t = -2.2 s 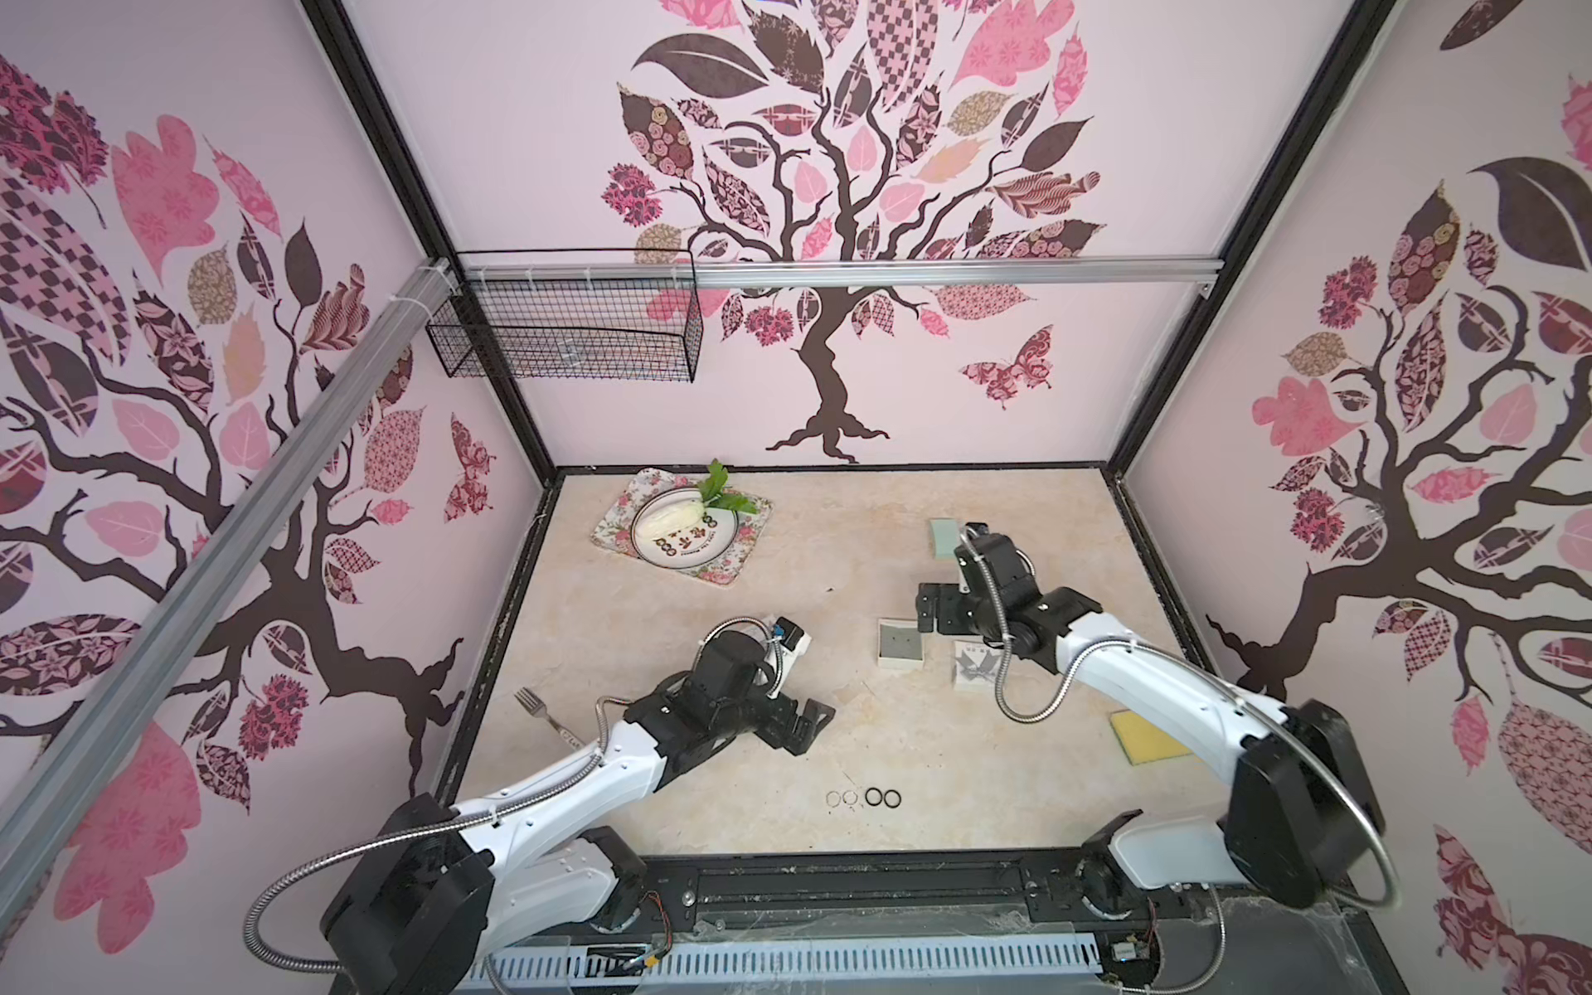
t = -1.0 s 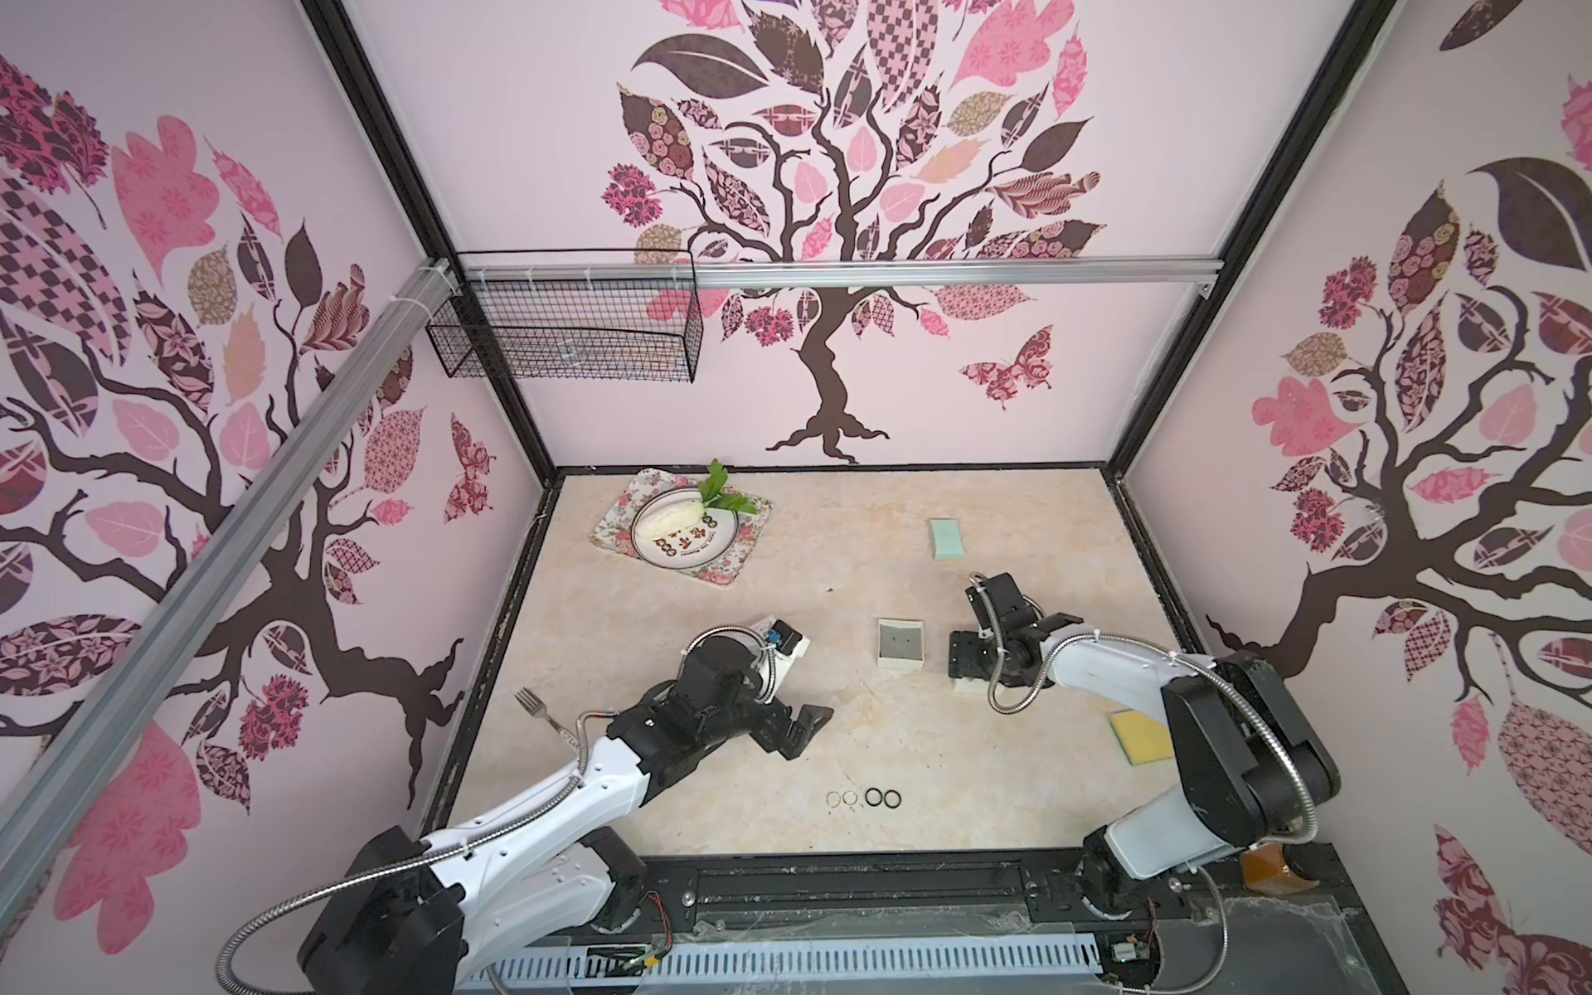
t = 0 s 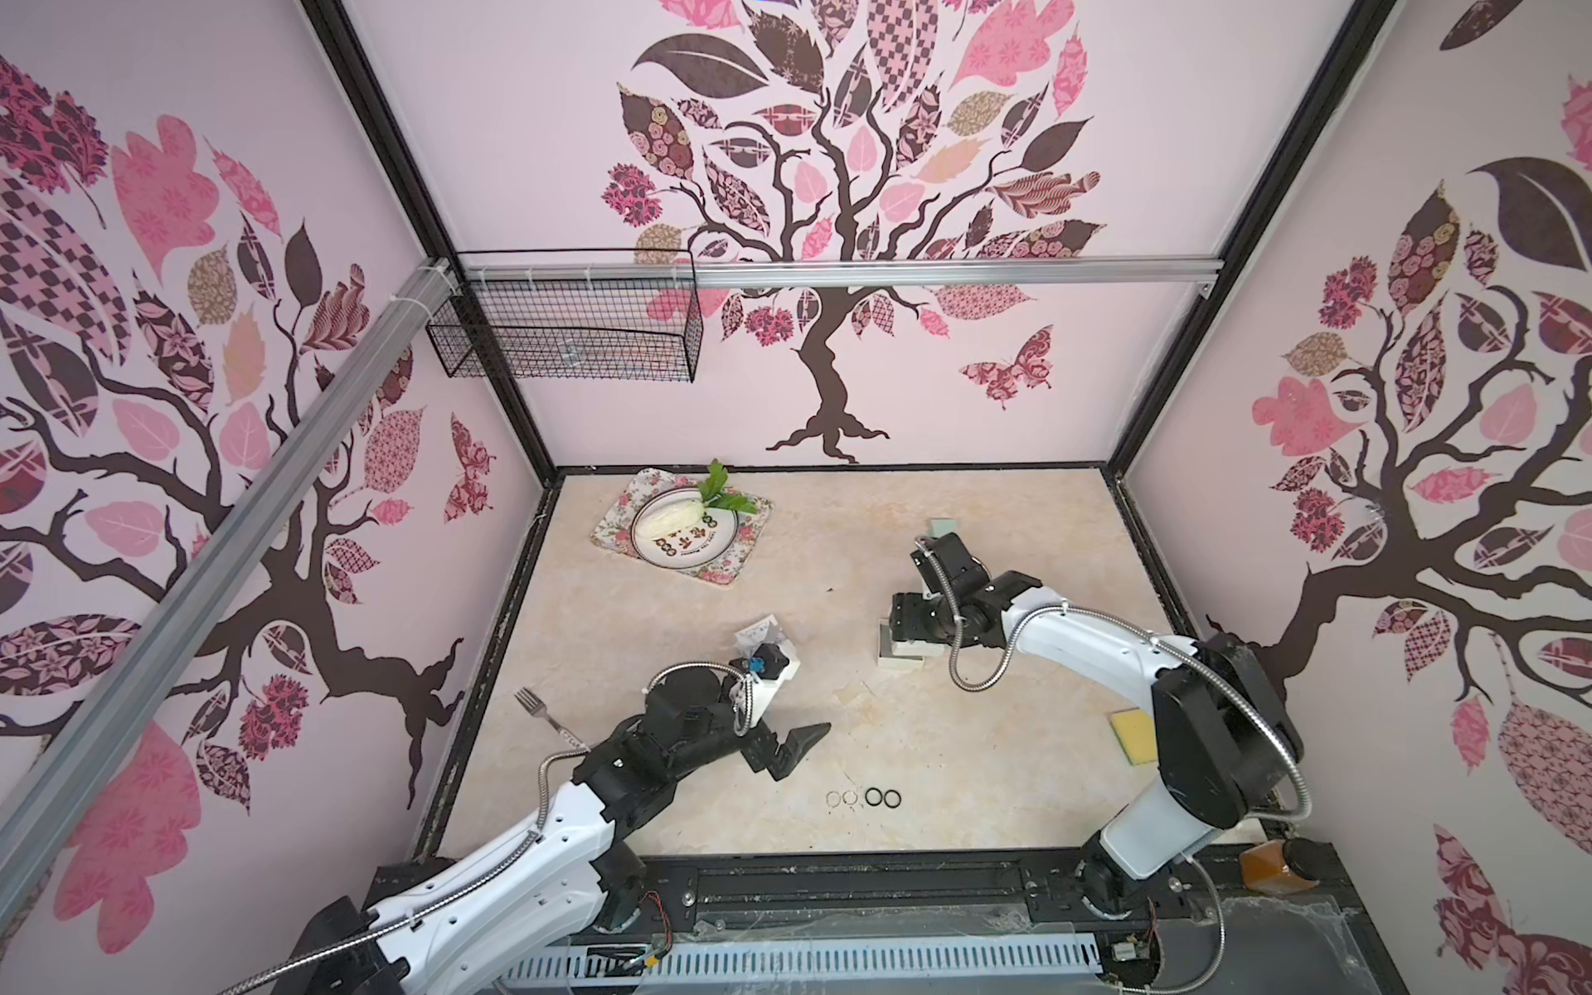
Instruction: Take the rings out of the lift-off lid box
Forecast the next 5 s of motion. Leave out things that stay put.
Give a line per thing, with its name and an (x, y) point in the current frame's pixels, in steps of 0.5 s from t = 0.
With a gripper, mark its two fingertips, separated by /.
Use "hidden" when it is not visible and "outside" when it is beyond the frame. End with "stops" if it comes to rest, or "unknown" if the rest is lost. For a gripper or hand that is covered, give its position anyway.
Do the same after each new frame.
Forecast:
right gripper: (893, 642)/(895, 597) (886, 649)/(888, 604) (881, 647)/(883, 602) (877, 646)/(878, 601) (876, 646)/(874, 601) (877, 652)/(869, 608) stops

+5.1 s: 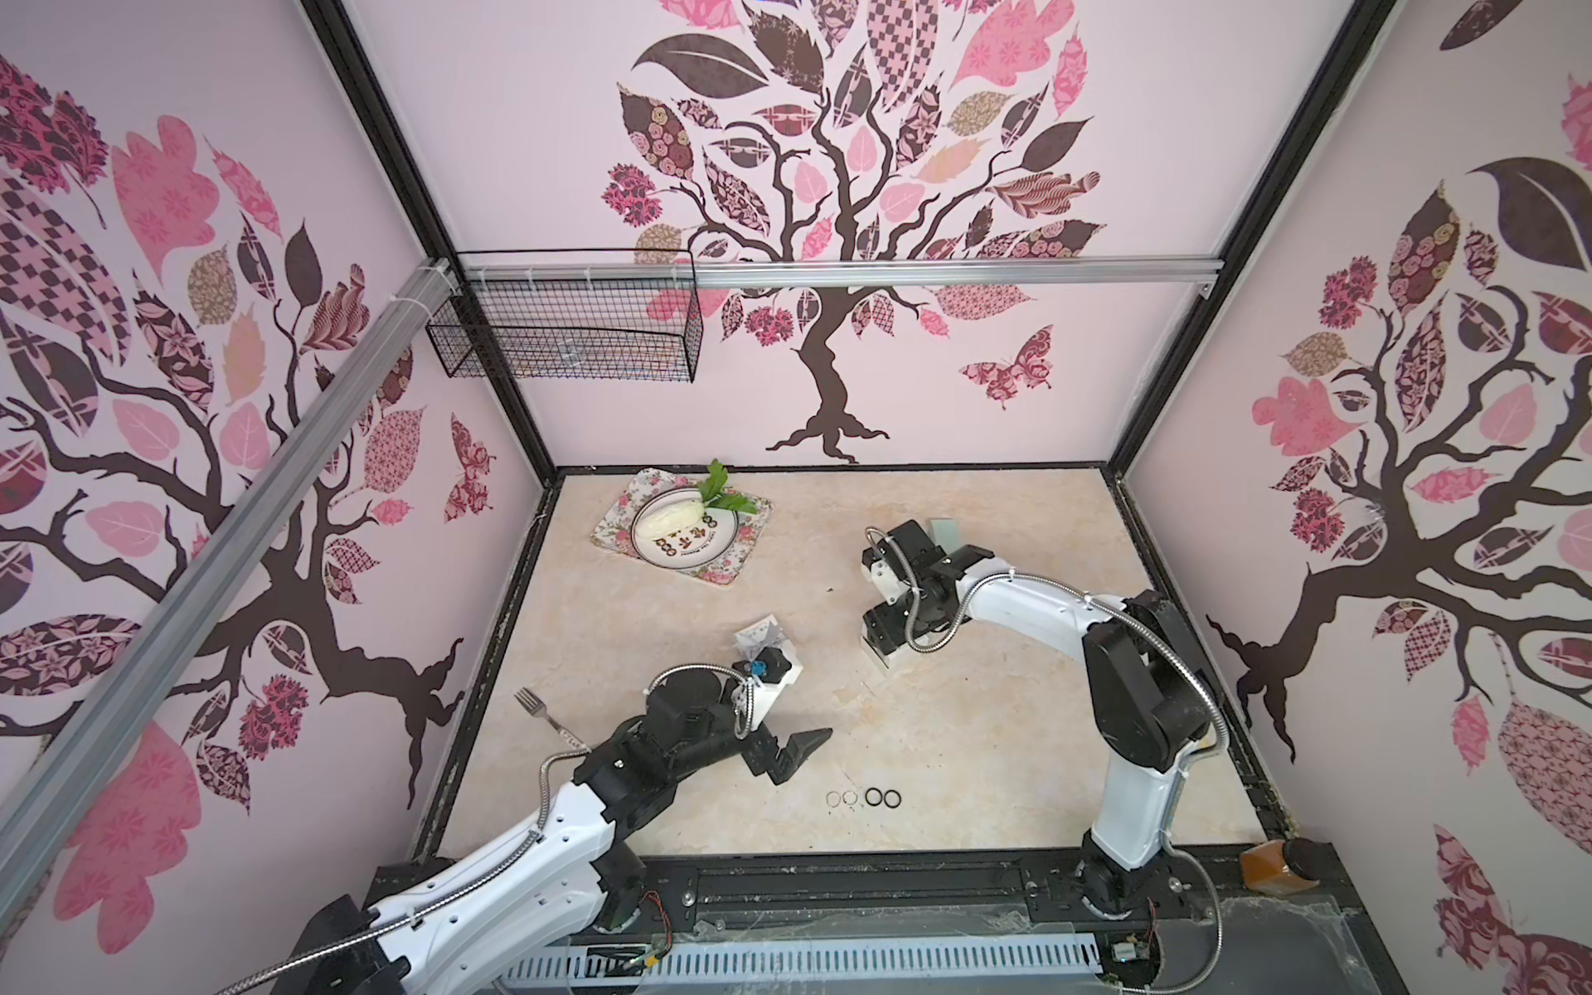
left gripper: (833, 731)/(793, 731) (833, 731)/(793, 731) (833, 728)/(796, 728) (843, 713)/(811, 710) (874, 672)/(848, 663) (895, 637)/(875, 623) (887, 632)/(867, 619) (884, 634)/(864, 622) (870, 633)/(848, 624) (833, 654)/(807, 652) (806, 698)/(779, 698)
right gripper: (883, 654)/(863, 614) (881, 659)/(858, 619) (892, 645)/(874, 609) (902, 636)/(889, 603) (905, 641)/(898, 605) (905, 647)/(902, 610) (898, 656)/(893, 618) (898, 658)/(893, 621) (899, 656)/(888, 621) (896, 659)/(876, 625) (891, 674)/(867, 639)

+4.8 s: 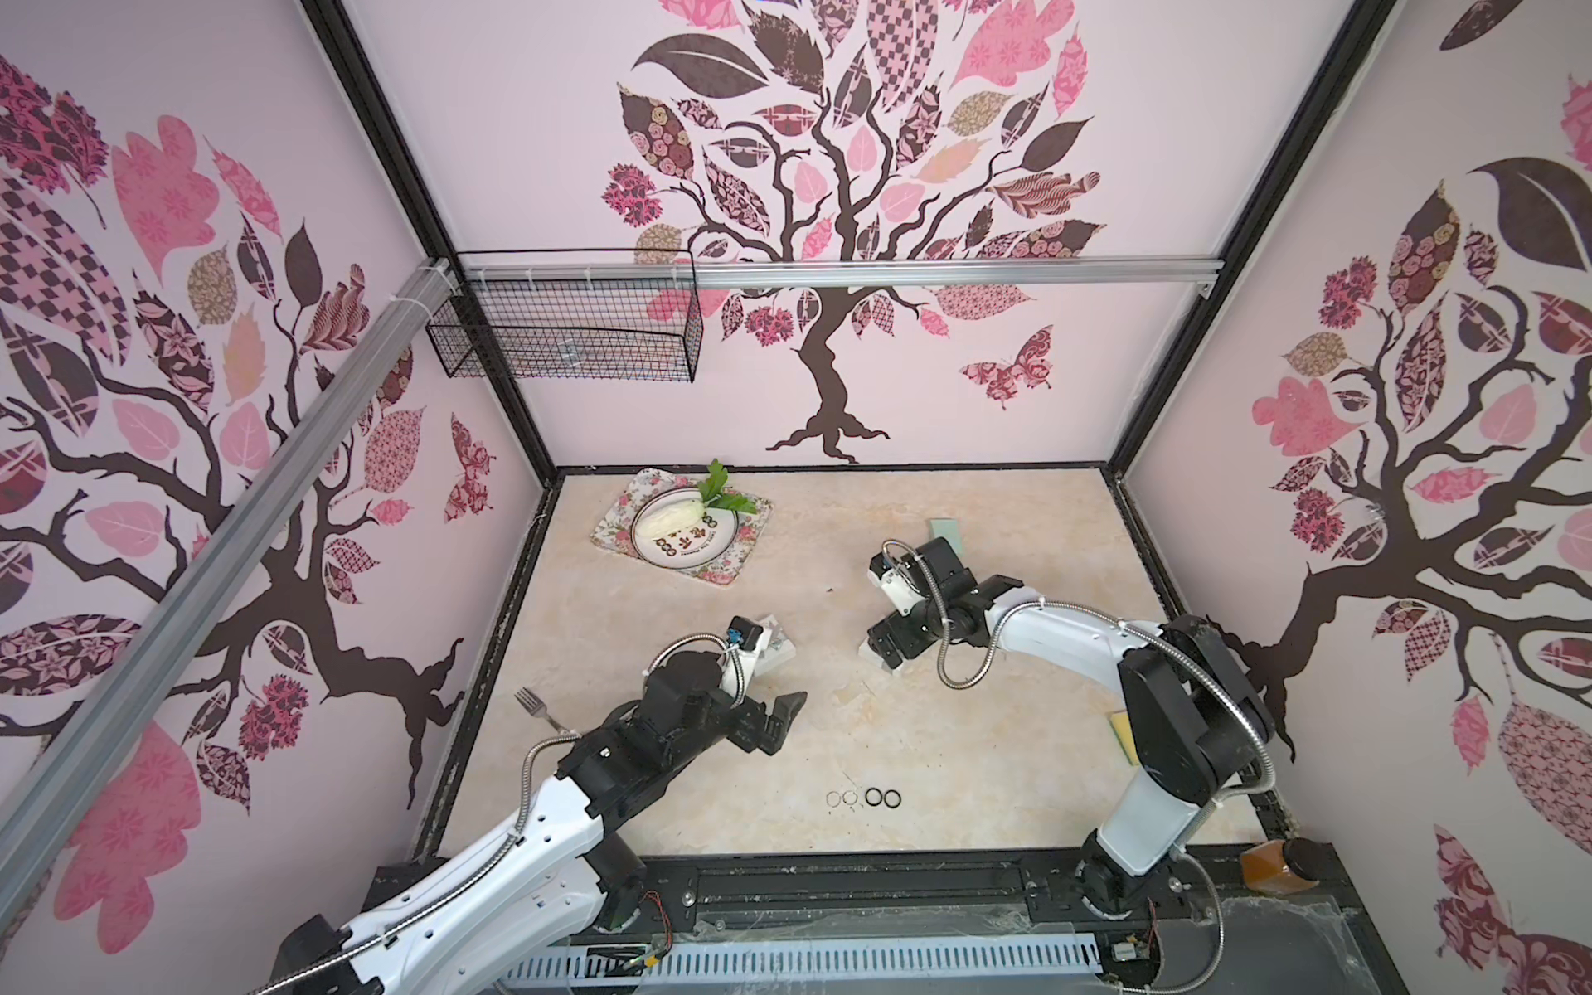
white box lid with silver bow: (888, 644) (890, 649) (897, 636) (935, 601) (955, 580) stops
left gripper: (806, 694)/(779, 694) (806, 703)/(779, 703) (807, 702)/(779, 702) (808, 701)/(779, 701) (808, 701)/(779, 701) (808, 701)/(779, 701) (808, 701)/(779, 701) (793, 700)/(760, 701) (763, 697)/(726, 701) stops
right gripper: (891, 669)/(868, 634) (891, 681)/(866, 646) (894, 666)/(875, 627) (924, 628)/(915, 586) (938, 600)/(935, 560) (937, 597)/(934, 557) (935, 597)/(933, 556) (878, 617)/(871, 575) (775, 659)/(759, 617) (734, 676)/(714, 636) (737, 670)/(717, 630)

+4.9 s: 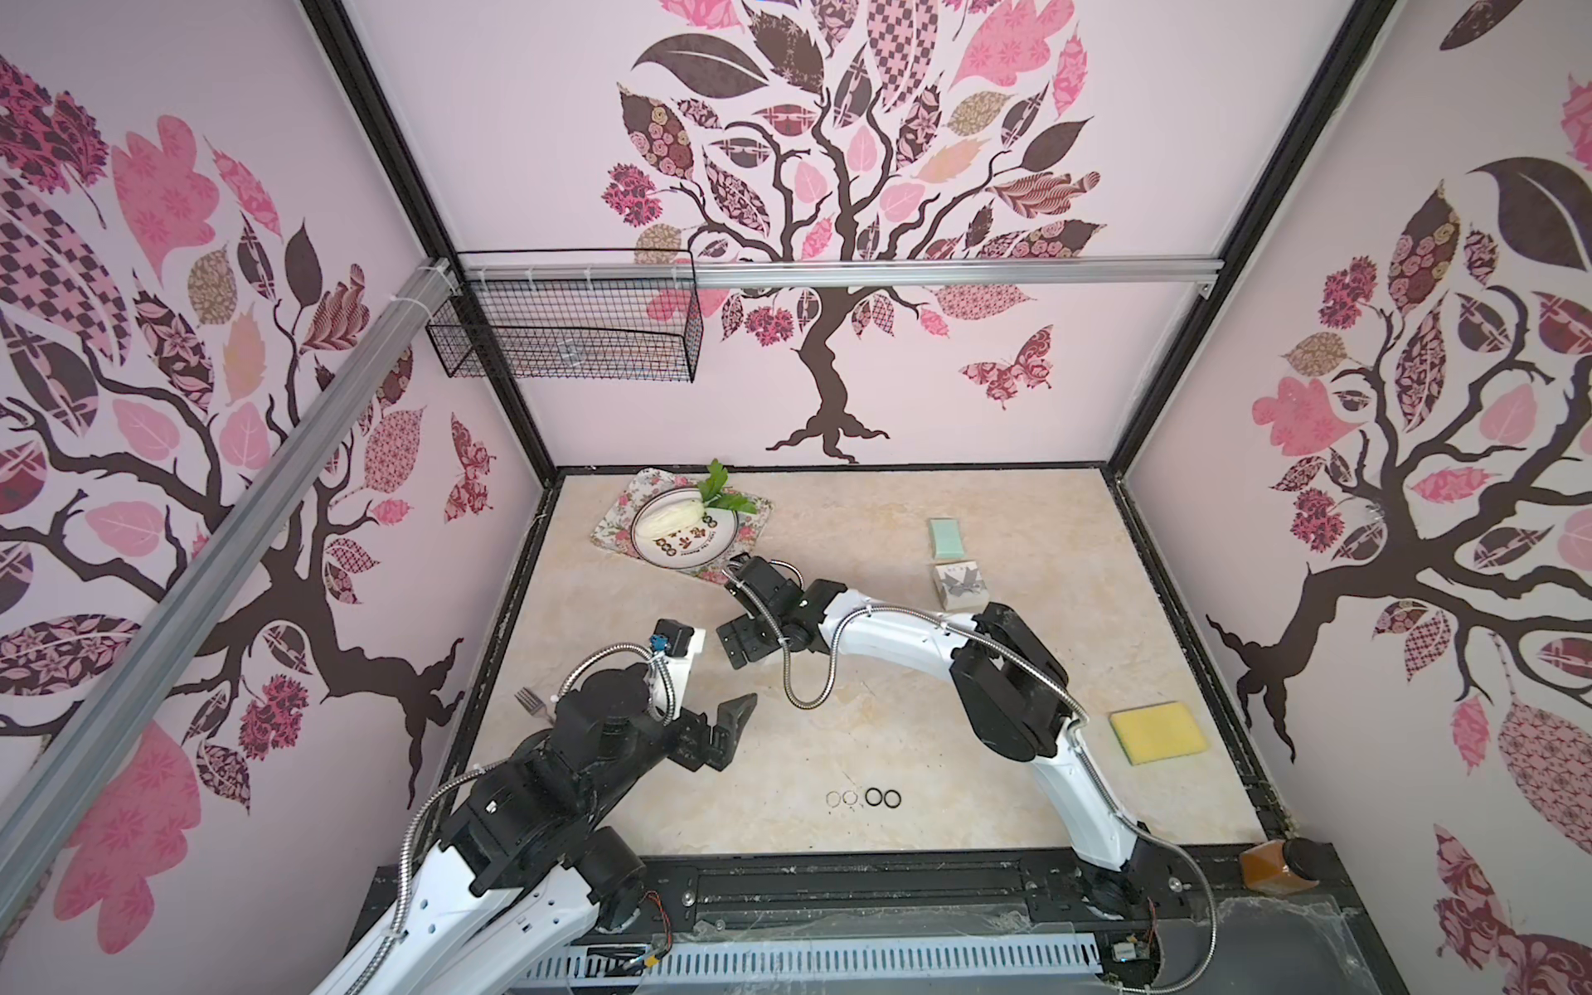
white box lid with silver bow: hidden hidden hidden (856, 602) (871, 623) (883, 645) stops
left gripper: (756, 696)/(721, 701) (756, 696)/(721, 701) (756, 696)/(719, 701) (784, 685)/(753, 688) (835, 699)/(801, 664) (874, 708)/(837, 646) (888, 696)/(848, 637) (891, 689)/(853, 632) stops
right gripper: (736, 669)/(716, 629) (743, 677)/(723, 638) (754, 683)/(736, 643) (834, 638)/(820, 604) (866, 641)/(855, 617) (875, 657)/(865, 640) stops

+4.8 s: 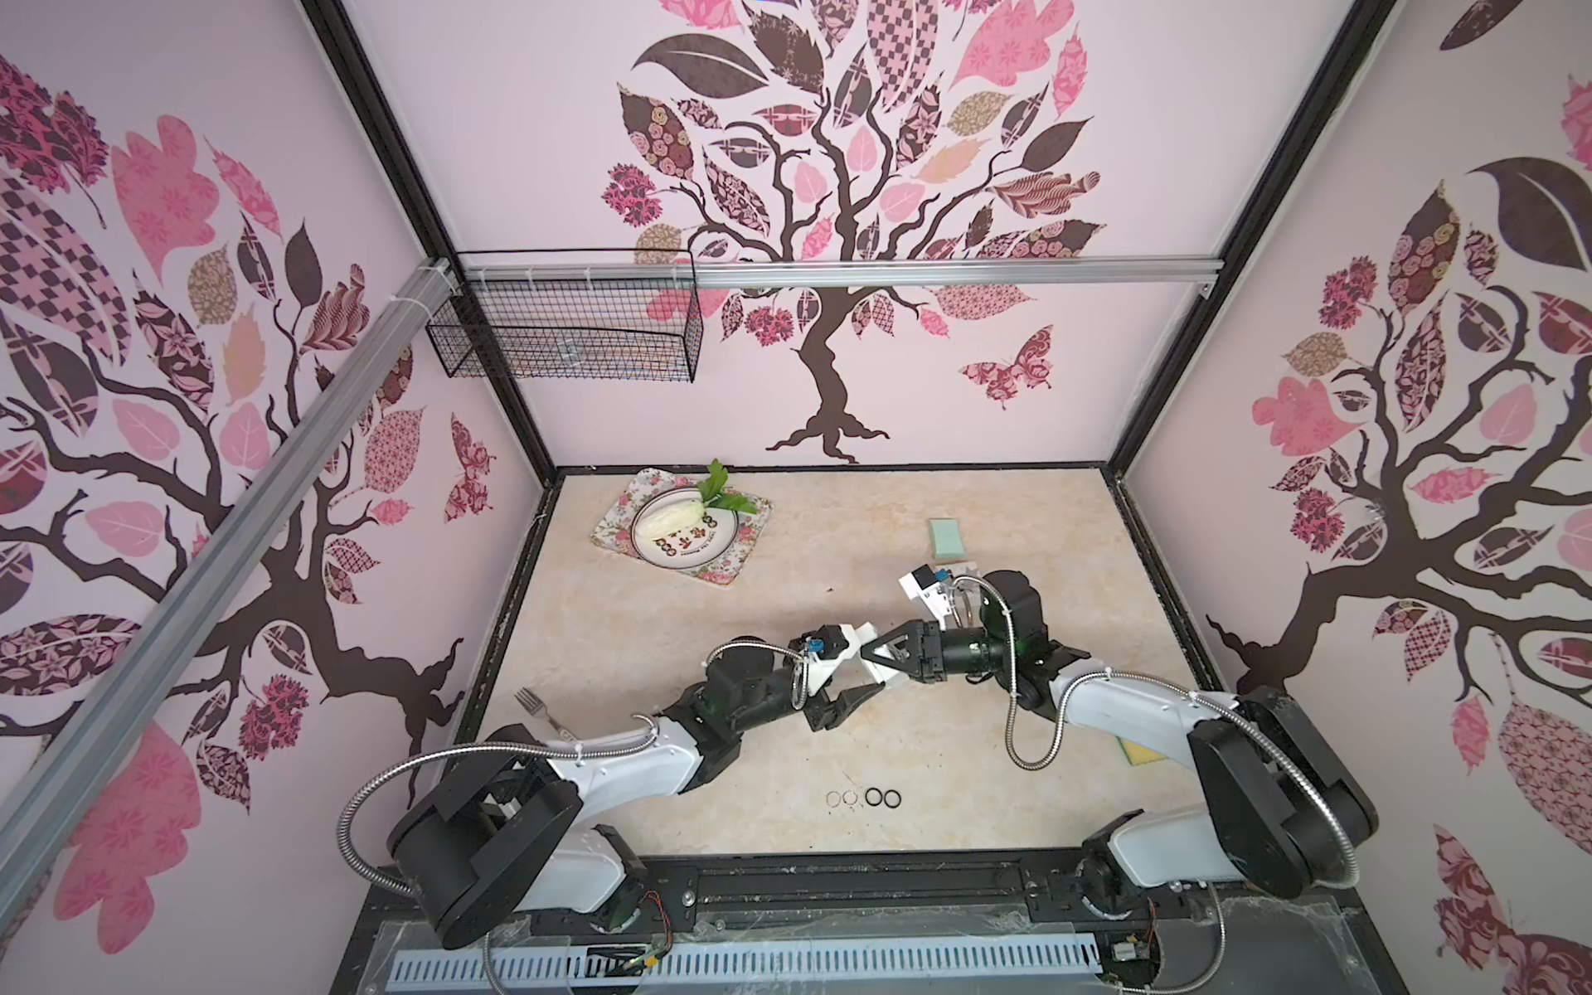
white box lid with silver bow: (881, 654) (884, 646) (893, 635) (934, 652) (983, 677) stops
white box base with grey lining: (873, 657) (873, 650) (871, 647) (872, 651) (873, 657) (885, 642) (898, 625) (917, 614) stops
left gripper: (883, 687)/(856, 634) (883, 682)/(852, 629) (881, 679)/(849, 627) (882, 684)/(848, 630) (883, 689)/(848, 634) (892, 674)/(860, 620) (903, 658)/(873, 603) (917, 643)/(895, 590) stops
right gripper: (871, 664)/(861, 649) (876, 656)/(866, 641) (885, 645)/(875, 628) (920, 663)/(916, 634) (960, 689)/(963, 647) (947, 669)/(944, 639) (931, 646)/(922, 627) (937, 642)/(932, 615) stops

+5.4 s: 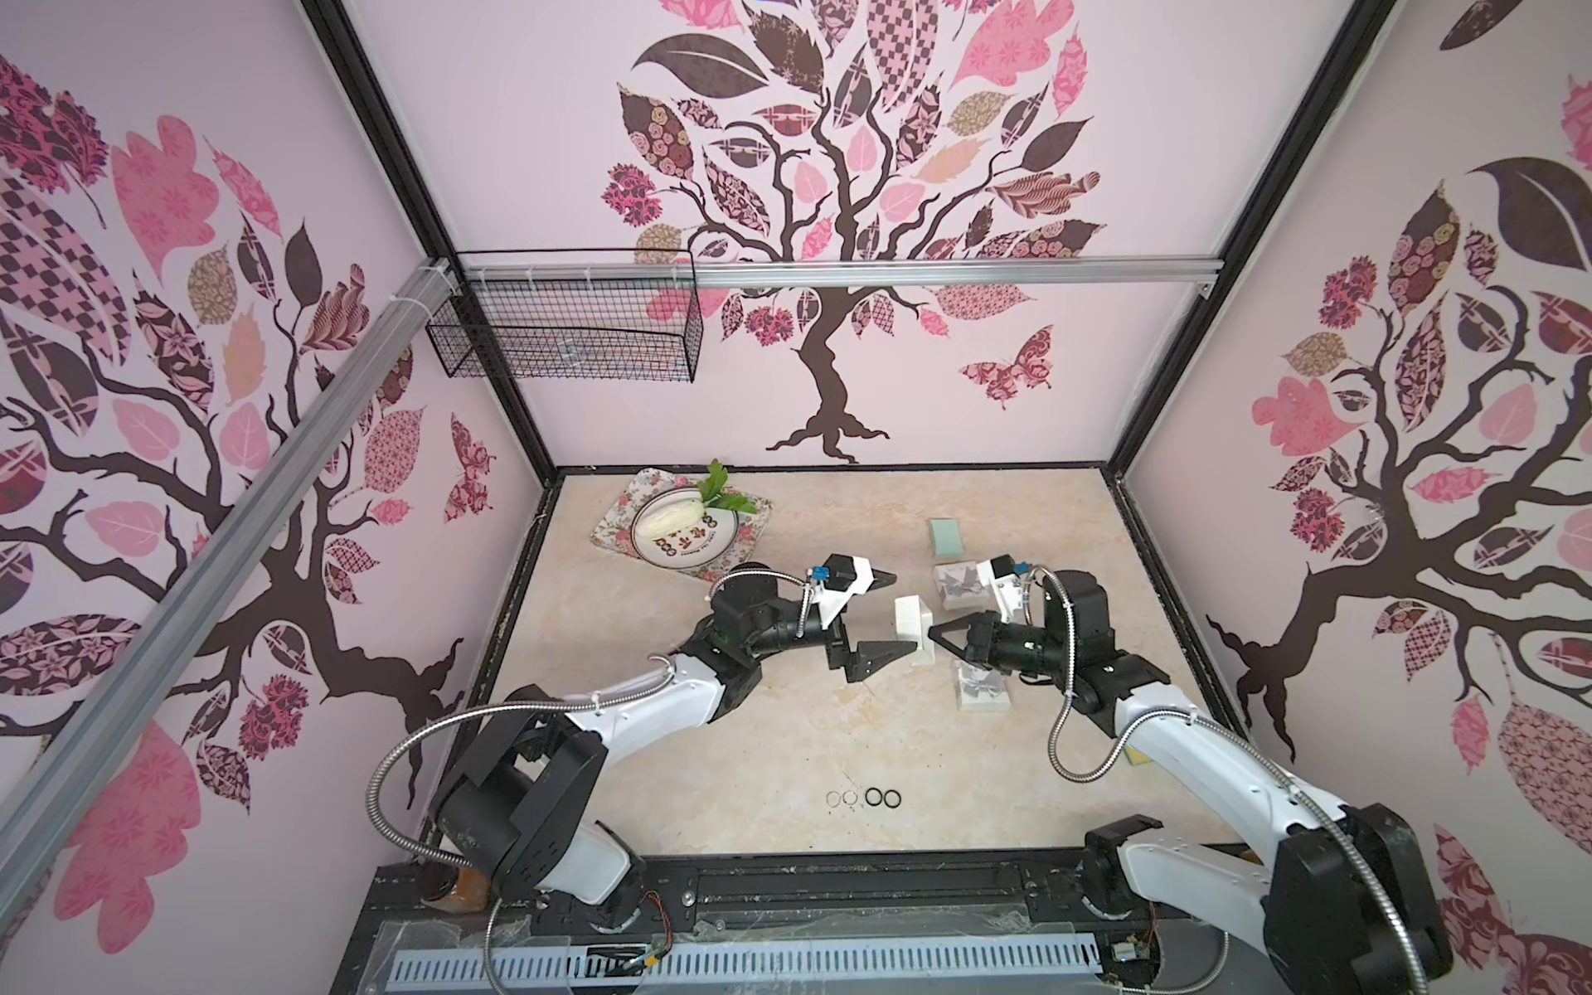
white box base with grey lining: (913, 629) (895, 664) (888, 674) stops
left gripper: (918, 647)/(895, 577) (881, 634)/(836, 577) (828, 682)/(799, 682) (823, 687)/(796, 687) (834, 678)/(808, 674) (864, 661)/(837, 656) (881, 651)/(855, 648) stops
right gripper: (933, 639)/(928, 624) (923, 679)/(918, 654) (905, 694)/(905, 652) (895, 696)/(895, 654) (889, 686)/(887, 640) (894, 686)/(894, 641) (895, 691)/(893, 648) (890, 696)/(889, 653) stops

